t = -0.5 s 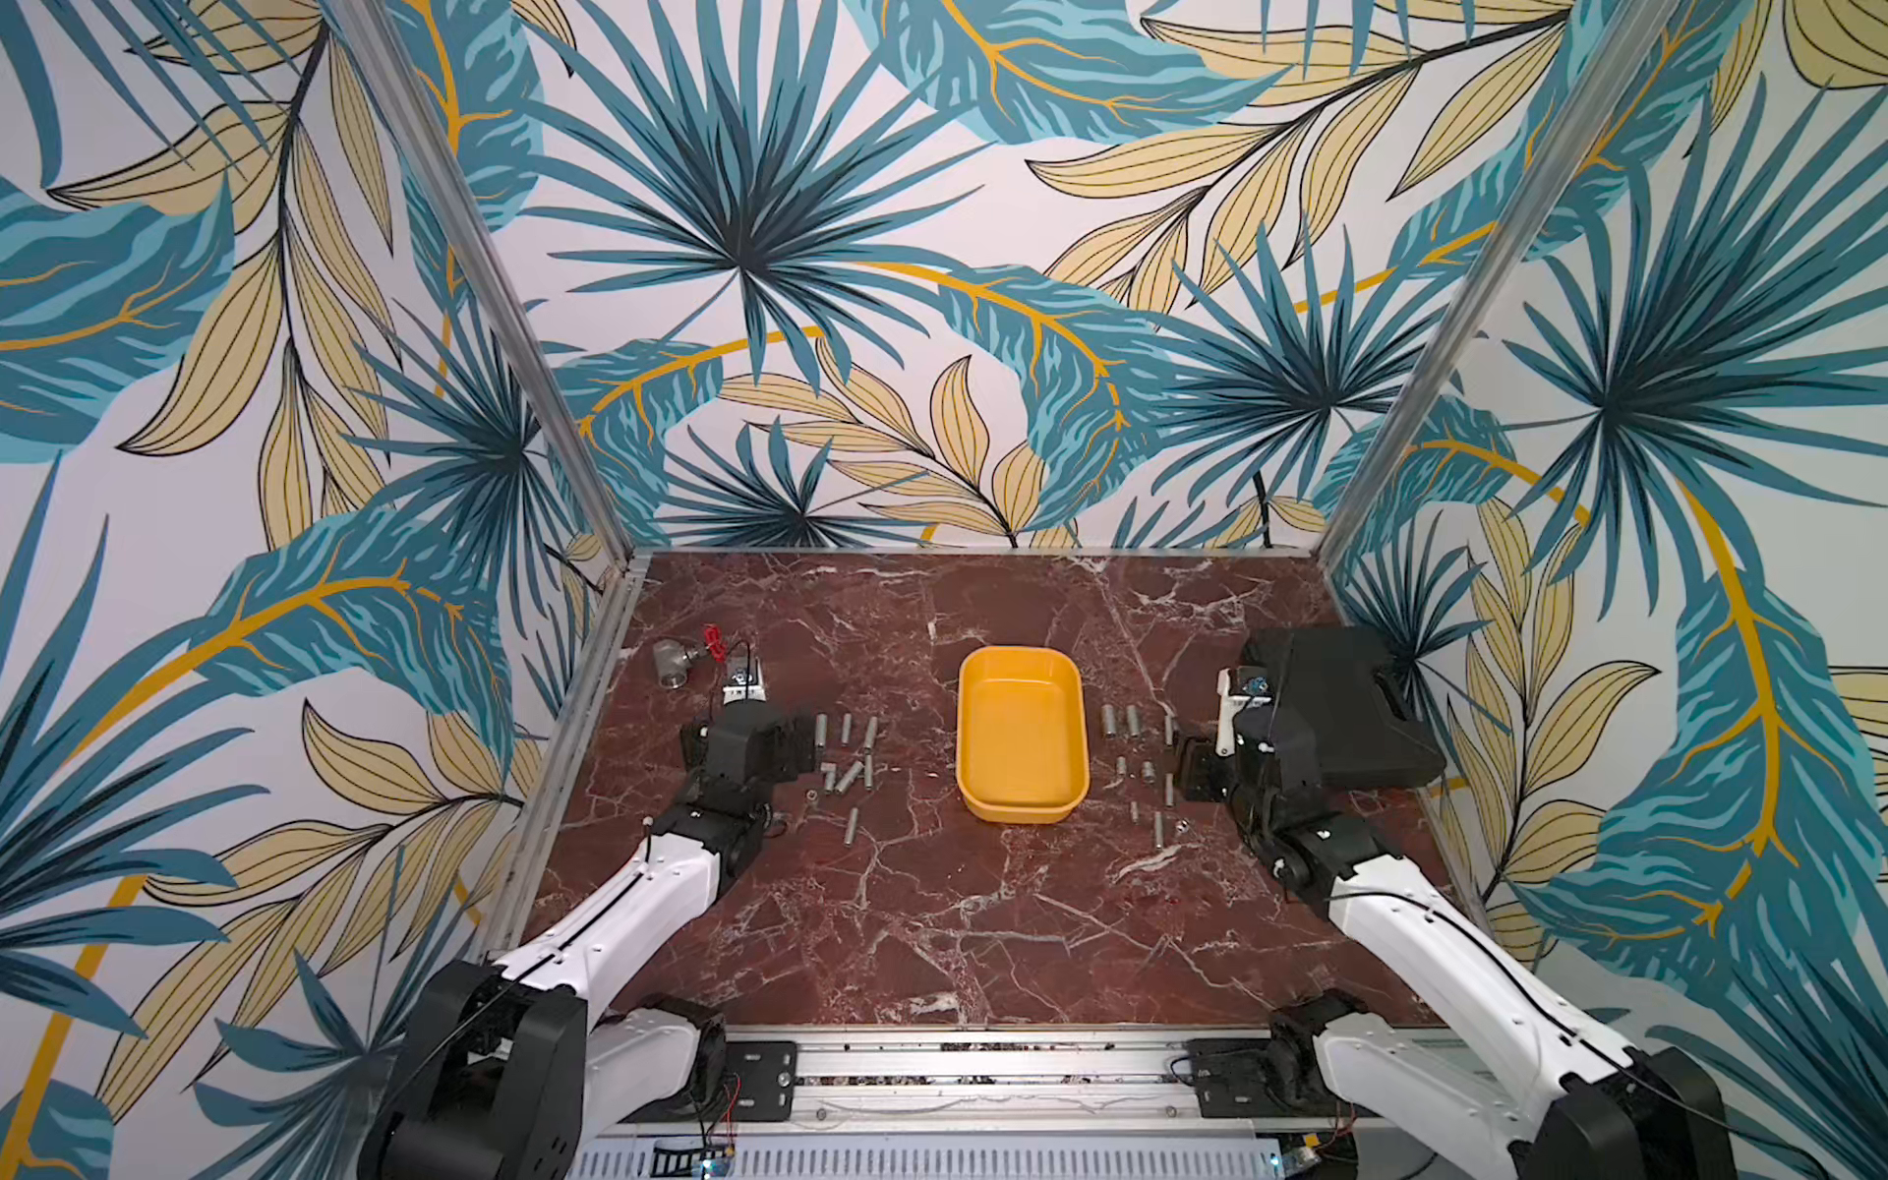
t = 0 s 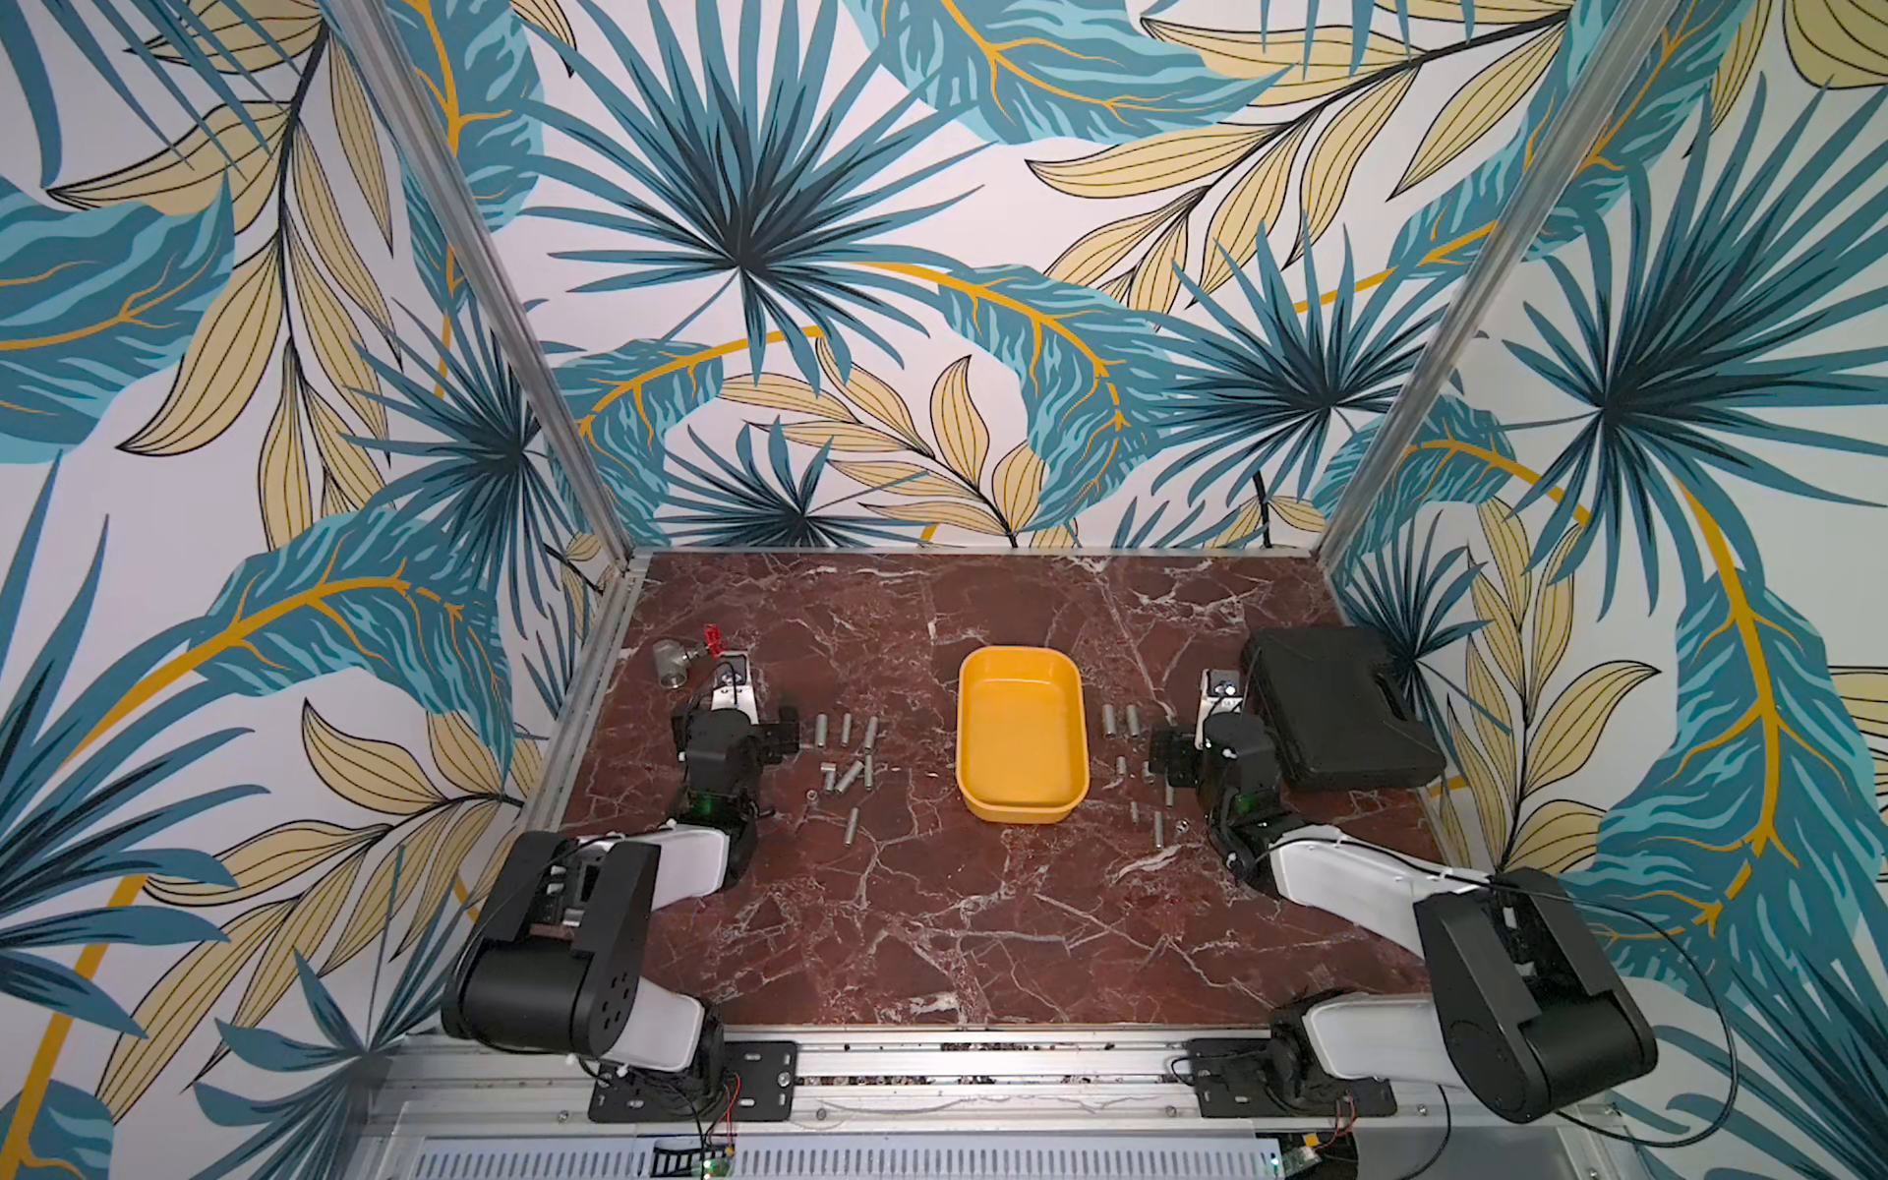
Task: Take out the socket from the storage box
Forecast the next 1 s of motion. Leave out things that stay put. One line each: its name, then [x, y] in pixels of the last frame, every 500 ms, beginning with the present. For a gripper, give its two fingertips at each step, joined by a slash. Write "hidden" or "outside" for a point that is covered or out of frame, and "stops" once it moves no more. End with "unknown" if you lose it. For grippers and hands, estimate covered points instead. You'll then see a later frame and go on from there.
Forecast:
robot's right gripper: [1162, 722]/[1236, 723] [1176, 700]/[1251, 706] [1200, 704]/[1272, 715]

